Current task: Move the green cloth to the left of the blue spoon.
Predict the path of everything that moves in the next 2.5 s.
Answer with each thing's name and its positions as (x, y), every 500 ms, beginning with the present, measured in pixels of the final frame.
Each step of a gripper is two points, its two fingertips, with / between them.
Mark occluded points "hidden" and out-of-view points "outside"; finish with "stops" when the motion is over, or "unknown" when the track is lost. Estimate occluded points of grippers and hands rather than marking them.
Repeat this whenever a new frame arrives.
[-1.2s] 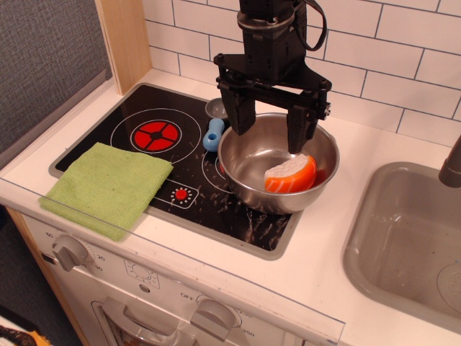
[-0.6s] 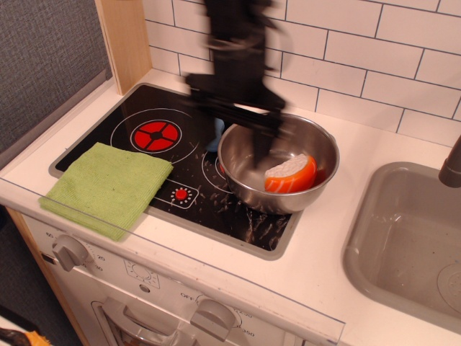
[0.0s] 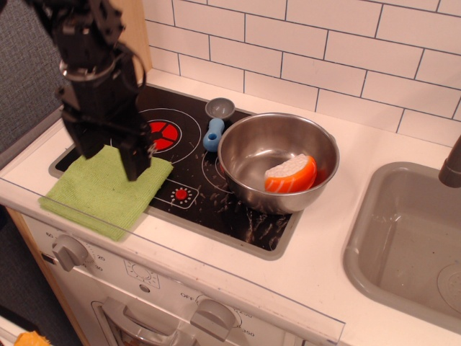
green cloth: (107, 189) (110, 183) (126, 155) (151, 132) (183, 111) (183, 111)
blue-handled gray spoon: (217, 123) (217, 123) (217, 123) (221, 124) (228, 124) (228, 124)
black robot gripper: (88, 157)/(133, 180) (89, 169)/(133, 187) (110, 146)/(151, 160) (140, 118)/(179, 131) (175, 89)/(213, 100) (165, 52)/(207, 62)

